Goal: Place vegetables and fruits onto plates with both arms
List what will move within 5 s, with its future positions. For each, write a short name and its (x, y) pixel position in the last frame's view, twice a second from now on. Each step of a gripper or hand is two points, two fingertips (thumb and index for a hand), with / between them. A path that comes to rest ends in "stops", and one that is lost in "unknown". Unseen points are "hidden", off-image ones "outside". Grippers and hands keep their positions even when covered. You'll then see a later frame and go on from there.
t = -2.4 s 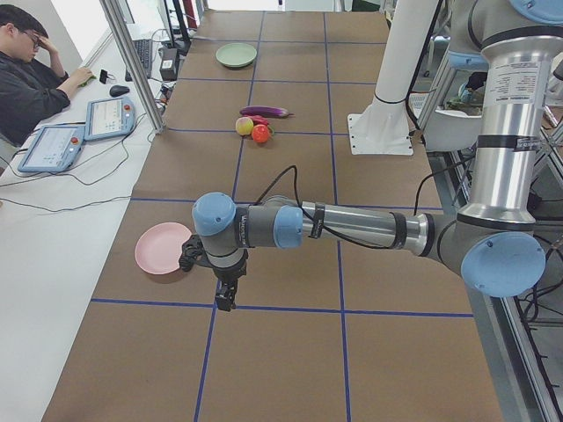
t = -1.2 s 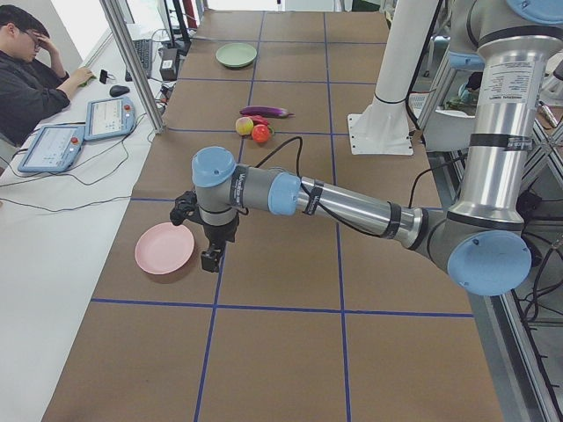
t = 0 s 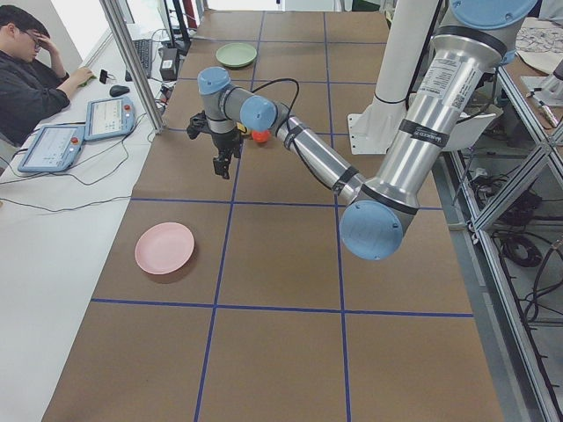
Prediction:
robot's left gripper: (226, 179)/(238, 160) (255, 142)/(259, 125) (259, 136)/(260, 119) (259, 131)/(259, 116) (259, 128)/(260, 113) (260, 122)/(260, 107) (263, 125)/(263, 110) (265, 124)/(265, 110) (262, 124)/(262, 109) (260, 125)/(261, 112) (260, 127)/(260, 117)

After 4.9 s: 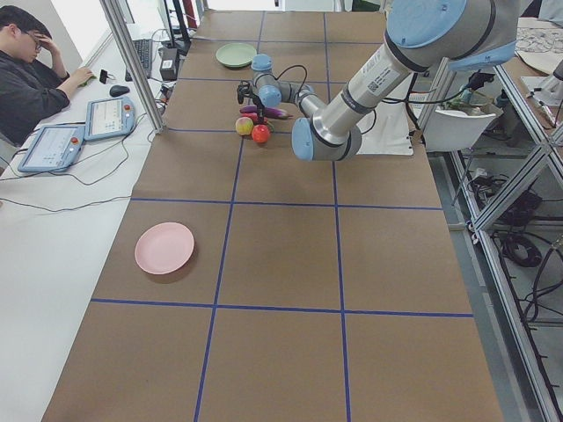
red chili pepper: (254, 118) (253, 117) (251, 115) (239, 108) (226, 100) (214, 100) (204, 125) (195, 149) (185, 170) (175, 185) (170, 192)
robot's left gripper: (260, 126)/(260, 116) (260, 127)/(260, 118) (259, 122)/(259, 116) (252, 111)/(252, 104) (235, 103)/(234, 96) (222, 101)/(222, 93) (217, 131)/(218, 123) (206, 158)/(208, 150) (194, 177)/(196, 168) (183, 192)/(186, 184) (176, 202)/(179, 193)
robot's right gripper: (277, 9)/(278, 3) (277, 9)/(278, 3) (277, 9)/(278, 3) (274, 8)/(274, 2) (273, 11)/(272, 5) (268, 17)/(268, 11) (254, 26)/(256, 21) (247, 41)/(251, 37) (249, 62)/(254, 55) (253, 89)/(258, 80) (254, 116)/(258, 104)

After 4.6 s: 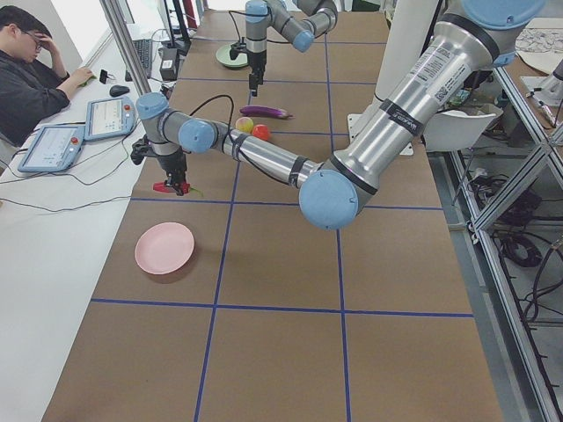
red chili pepper: (173, 188) (169, 193) (166, 199) (163, 205) (161, 211) (161, 213) (162, 217) (169, 229) (172, 240) (170, 249) (169, 257)
round red fruit: (260, 134) (260, 134) (260, 134) (260, 134) (260, 134) (260, 134) (259, 133) (254, 127) (245, 115) (231, 98) (218, 80)
human hand on the left: (39, 45)/(31, 33) (39, 45)/(31, 33) (39, 45)/(31, 33) (39, 45)/(31, 33) (39, 45)/(31, 33) (39, 45)/(31, 33) (40, 44)/(32, 32) (40, 40)/(34, 31) (37, 42)/(33, 33) (32, 49)/(28, 40) (27, 55)/(25, 46)
robot's left gripper: (181, 194)/(185, 186) (175, 204)/(178, 195) (169, 215)/(173, 206) (168, 217)/(173, 209) (168, 218)/(172, 210) (168, 219)/(172, 211) (168, 225)/(172, 217) (172, 241)/(177, 233) (179, 244)/(183, 237) (175, 248)/(179, 236) (167, 226)/(172, 210)
robot's right gripper: (254, 95)/(259, 85) (254, 120)/(258, 108) (257, 128)/(261, 116) (256, 133)/(259, 120) (255, 136)/(259, 124) (256, 139)/(259, 127) (255, 139)/(258, 129) (253, 134)/(255, 125) (244, 121)/(247, 113) (229, 105)/(234, 98) (210, 76)/(215, 69)

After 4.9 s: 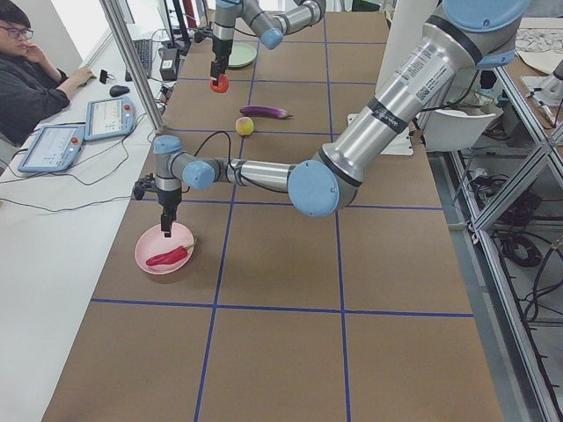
round red fruit: (219, 84) (208, 51) (210, 41) (219, 44) (228, 47) (234, 53) (237, 56) stops
robot's left gripper: (167, 231)/(172, 215) (177, 182)/(181, 166) (216, 134)/(215, 118) (257, 115)/(252, 101) (277, 115)/(272, 102) (284, 110)/(279, 97) (281, 108)/(276, 94) (283, 106)/(278, 93) (278, 108)/(277, 94) (273, 114)/(274, 102) (273, 118)/(275, 106)
robot's right gripper: (211, 80)/(217, 73) (203, 51)/(206, 42) (208, 35)/(208, 25) (218, 39)/(216, 28) (228, 52)/(226, 42) (236, 59)/(233, 49) (237, 61)/(234, 50) (232, 51)/(230, 41) (229, 41)/(229, 33) (230, 38)/(229, 30) (231, 34)/(231, 27)

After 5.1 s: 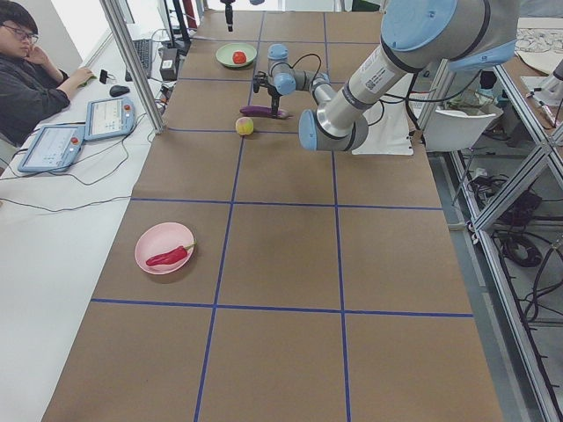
purple eggplant: (266, 112) (263, 108) (261, 105) (258, 101) (231, 107) (202, 113) (174, 131) (161, 153) (158, 170) (156, 187) (156, 195)
robot's left gripper: (274, 119)/(275, 107) (277, 118)/(278, 109) (279, 118)/(280, 112) (274, 108)/(275, 103) (255, 101)/(255, 96) (222, 107)/(222, 101) (196, 133)/(197, 126) (177, 165)/(179, 158) (178, 189)/(179, 183) (177, 193)/(179, 187) (176, 194)/(178, 188)
robot's right gripper: (231, 33)/(231, 26) (229, 32)/(231, 26) (227, 30)/(230, 25) (226, 37)/(230, 32) (227, 46)/(232, 41) (228, 60)/(233, 54) (228, 82)/(233, 74) (230, 101)/(234, 92) (236, 116)/(240, 106) (239, 126)/(242, 115) (241, 130)/(244, 118)

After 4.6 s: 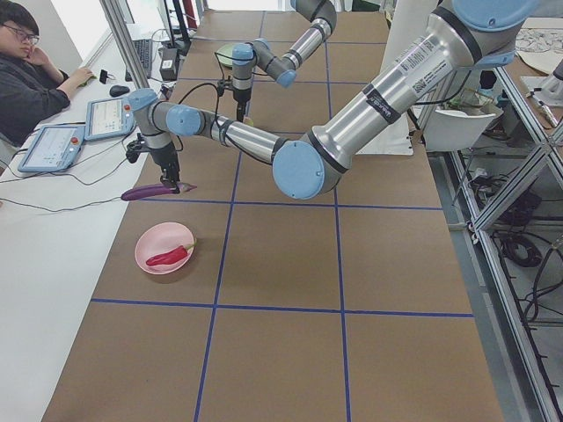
purple eggplant: (156, 191) (157, 196) (157, 200) (159, 213) (161, 227) (163, 238) stops
yellow peach: (245, 126) (245, 126) (245, 126) (237, 117) (229, 107) (226, 97) (224, 74) (221, 51) (223, 37) (229, 31) (232, 28)
robot's left gripper: (177, 194)/(179, 187) (176, 194)/(178, 189) (179, 203)/(181, 197) (185, 218)/(187, 212) (183, 229)/(185, 224) (176, 234)/(181, 226) (170, 224)/(179, 213) (172, 209)/(180, 197) (170, 200)/(179, 185) (170, 215)/(182, 196) (185, 225)/(200, 204)
robot's right gripper: (239, 127)/(242, 115) (241, 131)/(244, 119) (241, 131)/(243, 122) (235, 122)/(236, 114) (227, 111)/(229, 104) (222, 104)/(225, 97) (216, 82)/(219, 75) (218, 57)/(218, 51) (222, 36)/(220, 29) (230, 31)/(227, 24) (235, 37)/(232, 30)

